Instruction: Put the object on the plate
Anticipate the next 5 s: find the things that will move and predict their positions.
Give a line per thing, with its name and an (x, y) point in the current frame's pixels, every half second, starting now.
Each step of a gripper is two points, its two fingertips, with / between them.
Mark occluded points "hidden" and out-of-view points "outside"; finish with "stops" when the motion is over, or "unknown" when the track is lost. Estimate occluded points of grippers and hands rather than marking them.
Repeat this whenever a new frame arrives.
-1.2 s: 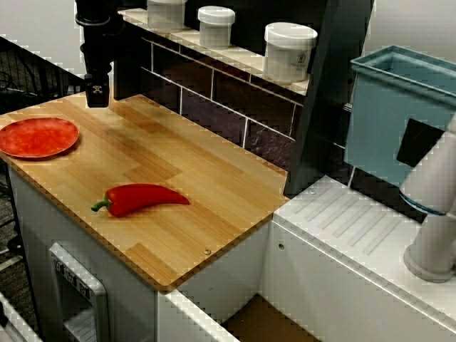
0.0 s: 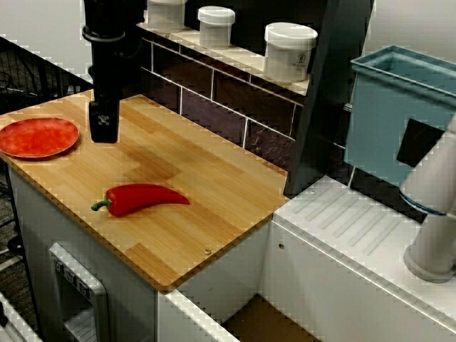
red chili pepper: (140, 198) (140, 198) (139, 198) (138, 198) (137, 197) (136, 196) (130, 189) (108, 153) (78, 105) (38, 106) (26, 128)
black robot gripper: (104, 141)/(99, 118) (129, 159)/(117, 134) (143, 176)/(127, 149) (140, 191)/(125, 164) (140, 204)/(124, 176) (138, 209)/(124, 182) (129, 203)/(119, 178) (106, 166)/(97, 144) (77, 118)/(69, 98) (37, 115)/(31, 95) (25, 125)/(19, 106)

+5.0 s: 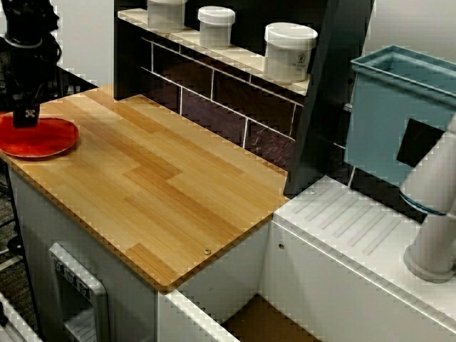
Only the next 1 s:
red chili pepper: (26, 128) (34, 131) (36, 132)
black robot gripper: (25, 125)/(19, 106) (33, 137)/(25, 116) (38, 123)/(31, 104)

